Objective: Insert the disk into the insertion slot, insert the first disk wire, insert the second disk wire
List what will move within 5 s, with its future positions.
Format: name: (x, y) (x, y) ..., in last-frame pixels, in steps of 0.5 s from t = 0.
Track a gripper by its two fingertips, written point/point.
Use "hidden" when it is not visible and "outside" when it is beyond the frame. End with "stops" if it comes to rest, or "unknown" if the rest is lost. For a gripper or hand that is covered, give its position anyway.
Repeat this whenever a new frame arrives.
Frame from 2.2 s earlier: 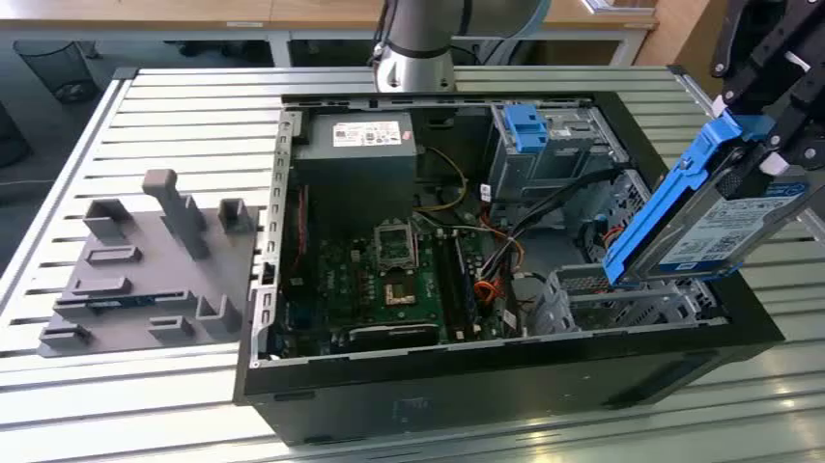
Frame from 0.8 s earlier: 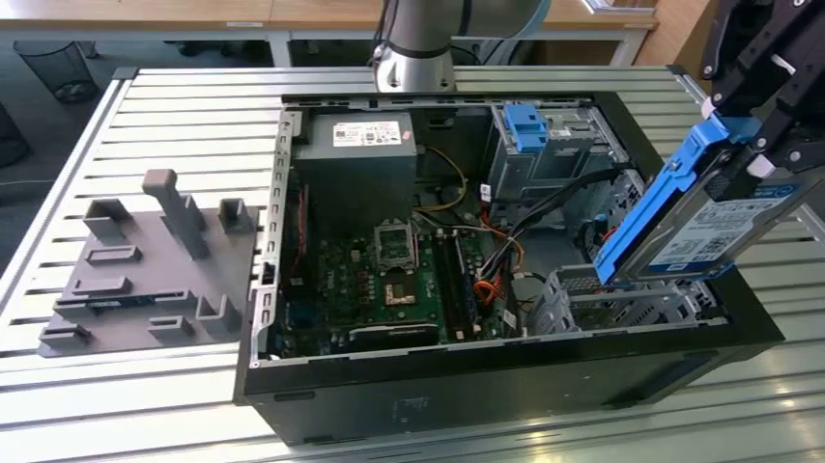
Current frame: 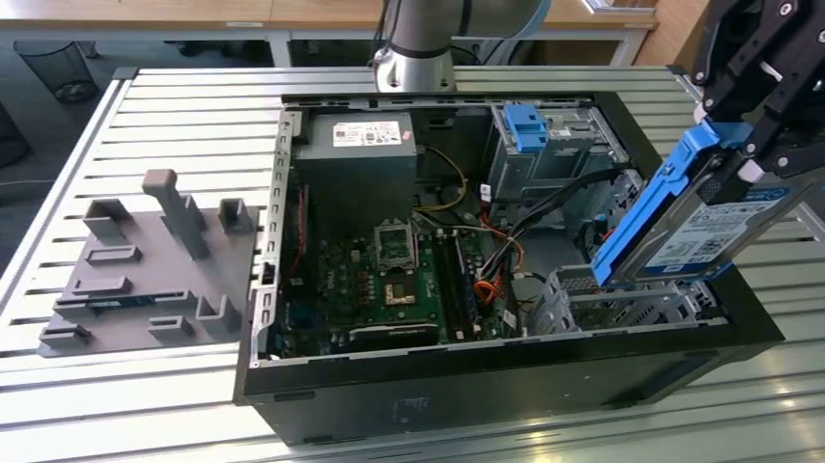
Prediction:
hard disk in blue caddy: (714, 206) (707, 208) (700, 209) (694, 211) (688, 212) (682, 214) (677, 215) (673, 217) (670, 217) stops
gripper: (689, 163)/(711, 193) (683, 163)/(705, 193) (676, 167)/(696, 196) (667, 172)/(687, 201) (660, 174)/(679, 202) (654, 176)/(673, 204) (652, 178)/(670, 206) (649, 179)/(668, 207) (647, 180)/(664, 207) stops

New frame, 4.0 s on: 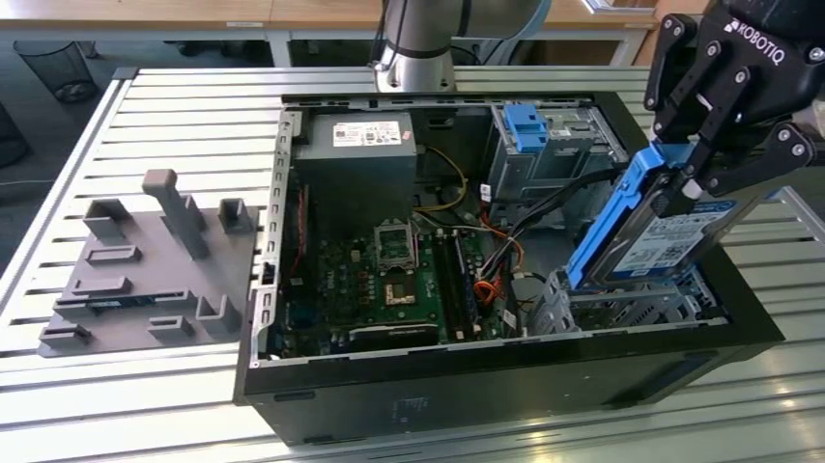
hard disk in blue caddy: (670, 217) (668, 219) (666, 220) (664, 221) (661, 223) (660, 224) (657, 227) (654, 230) (651, 232) (649, 235) (647, 238)
gripper: (647, 180)/(664, 207) (644, 181)/(661, 208) (641, 183)/(659, 210) (640, 185)/(657, 212) (638, 187)/(655, 214) (637, 190)/(653, 217) (634, 194)/(651, 221) (632, 197)/(648, 225) (629, 201)/(645, 228) (628, 204)/(643, 231) (626, 207)/(641, 234)

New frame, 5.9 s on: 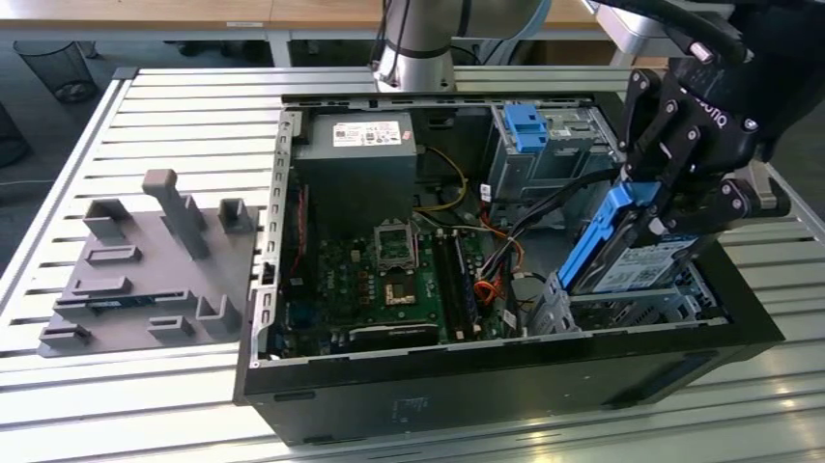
hard disk in blue caddy: (643, 242) (642, 244) (640, 246) (638, 248) (637, 250) (635, 252) (634, 254) (632, 257) (630, 259) stops
gripper: (622, 213)/(637, 240) (621, 215)/(635, 242) (619, 218)/(634, 244) (618, 220)/(632, 247) (616, 222)/(630, 249) (615, 225)/(629, 251) (613, 227)/(627, 254) (611, 230)/(625, 256) (610, 232)/(623, 259) stops

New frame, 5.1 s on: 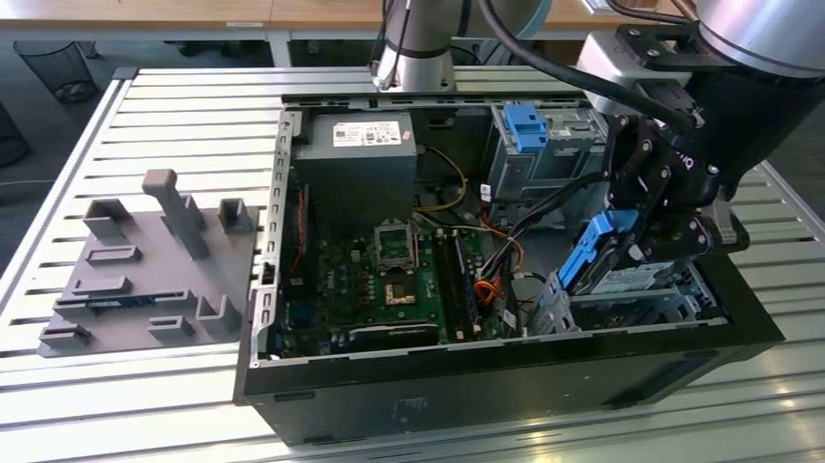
hard disk in blue caddy: (627, 264) (625, 265) (624, 267) (623, 268) (622, 269) (621, 271) (619, 273) (618, 275) (616, 278) stops
gripper: (607, 237)/(620, 263) (606, 238)/(619, 264) (605, 239)/(618, 265) (604, 241)/(617, 267) (603, 243)/(616, 269) (602, 245)/(614, 271) (601, 247)/(613, 273) (599, 249)/(612, 275) (598, 251)/(610, 277) stops

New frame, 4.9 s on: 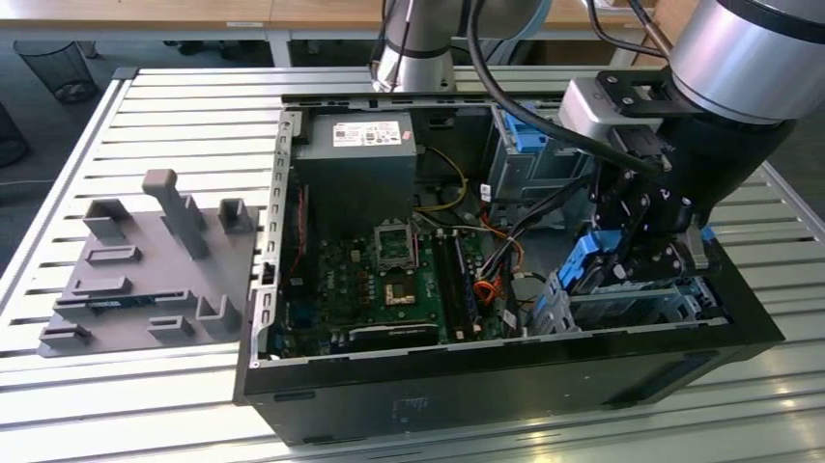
hard disk in blue caddy: (614, 282) (611, 286) (608, 291) (606, 296) (599, 305) stops

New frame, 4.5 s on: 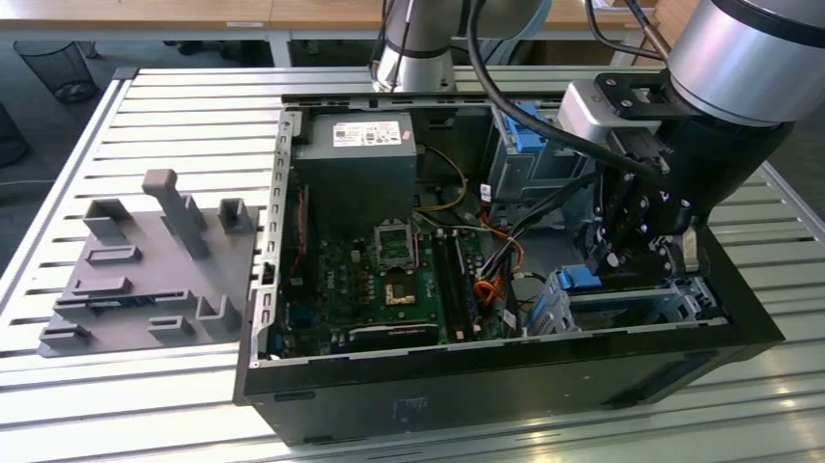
gripper: (601, 268)/(601, 268) (602, 268)/(603, 268) (608, 267)/(609, 268) (615, 267)/(615, 267) (616, 265)/(617, 266) (620, 261)/(620, 261) (623, 258)/(623, 258) (632, 256)/(633, 257) (638, 252)/(638, 253) stops

